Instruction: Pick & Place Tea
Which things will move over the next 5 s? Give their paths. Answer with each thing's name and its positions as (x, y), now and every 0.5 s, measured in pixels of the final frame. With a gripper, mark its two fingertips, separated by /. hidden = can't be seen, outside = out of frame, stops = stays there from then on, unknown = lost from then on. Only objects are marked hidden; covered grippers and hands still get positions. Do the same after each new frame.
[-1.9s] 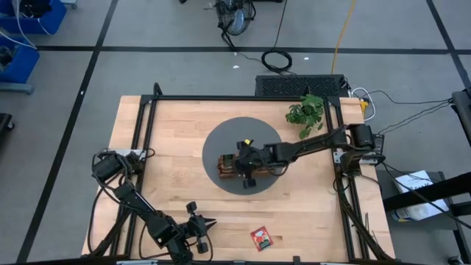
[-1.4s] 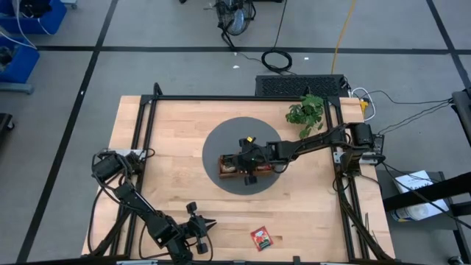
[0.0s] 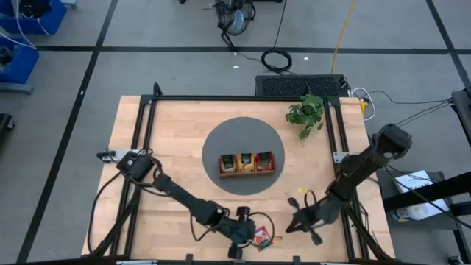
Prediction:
red tea packet: (261, 239) (261, 239) (261, 235) (265, 227) (266, 224) (266, 223) (266, 222) (266, 222) (265, 222) stops
robot's left gripper: (254, 238)/(254, 239) (254, 235)/(254, 236) (254, 231)/(254, 232) (252, 231)/(252, 232) (259, 222)/(259, 224) (258, 222)/(258, 223) (256, 227)/(256, 228) (257, 214)/(257, 215) (255, 221)/(255, 223) (254, 225)/(254, 226) (257, 229)/(257, 230)
robot's right gripper: (286, 233)/(286, 233) (269, 251)/(269, 251) (269, 239)/(269, 239) (274, 230)/(274, 230) (276, 230)/(276, 230) (275, 219)/(275, 219) (266, 211)/(266, 211) (273, 229)/(273, 229) (270, 221)/(270, 221) stops

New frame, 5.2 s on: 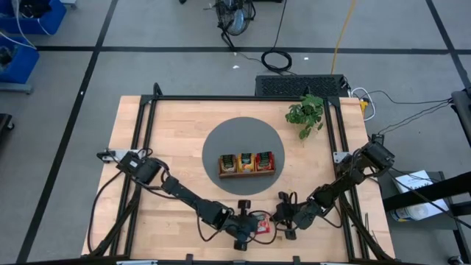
red tea packet: (262, 225) (265, 226) (266, 225) (266, 226) (266, 226) (266, 226) (266, 225) (266, 214) (266, 203) stops
robot's left gripper: (256, 226)/(256, 227) (255, 225)/(255, 226) (255, 225)/(255, 227) (255, 225)/(255, 227) (258, 224)/(257, 226) (258, 224)/(258, 225) (258, 224)/(258, 226) (248, 230)/(247, 231) (254, 212)/(254, 214) (257, 202)/(257, 211) (261, 201)/(261, 215)
robot's right gripper: (270, 222)/(270, 222) (271, 228)/(271, 226) (276, 226)/(277, 221) (279, 225)/(281, 221) (277, 223)/(279, 219) (279, 220)/(281, 217) (279, 216)/(279, 216) (274, 209)/(274, 209) (271, 202)/(271, 202) stops

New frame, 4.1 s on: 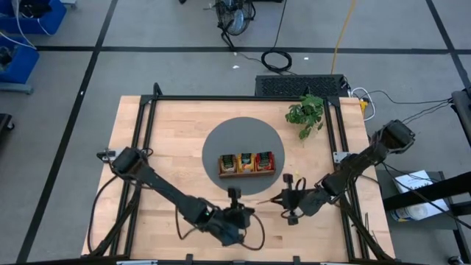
red tea packet: (266, 202) (266, 203) (266, 204) (266, 204) (264, 207) (264, 207) (264, 205) (263, 200) (261, 191) (263, 172) (265, 167)
robot's left gripper: (255, 209)/(255, 211) (258, 200)/(258, 212) (261, 201)/(261, 213) (261, 207)/(261, 207) (261, 208)/(261, 208) (258, 204)/(258, 204) (259, 203)/(259, 204) (259, 203)/(259, 204) (248, 198)/(249, 207) (236, 212)/(236, 213) (236, 213)/(236, 214)
robot's right gripper: (270, 201)/(270, 201) (272, 200)/(272, 200) (270, 202)/(270, 202) (270, 202)/(270, 202) (272, 206)/(271, 205) (272, 206)/(272, 198) (267, 205)/(266, 197) (265, 206)/(265, 206) (265, 192)/(265, 192) (267, 172)/(267, 172) (267, 163)/(267, 163)

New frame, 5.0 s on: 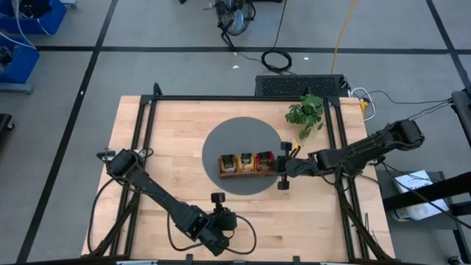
robot's left gripper: (236, 213)/(236, 214) (236, 213)/(236, 213) (237, 210)/(237, 211) (235, 209)/(235, 210) (211, 179)/(211, 179) (202, 165)/(202, 166) (195, 157)/(195, 158) (183, 158)/(183, 158) stops
robot's right gripper: (267, 163)/(267, 163) (268, 166)/(268, 166) (268, 168)/(268, 166) (266, 170)/(266, 163) (278, 160)/(279, 153) (295, 154)/(295, 154) stops

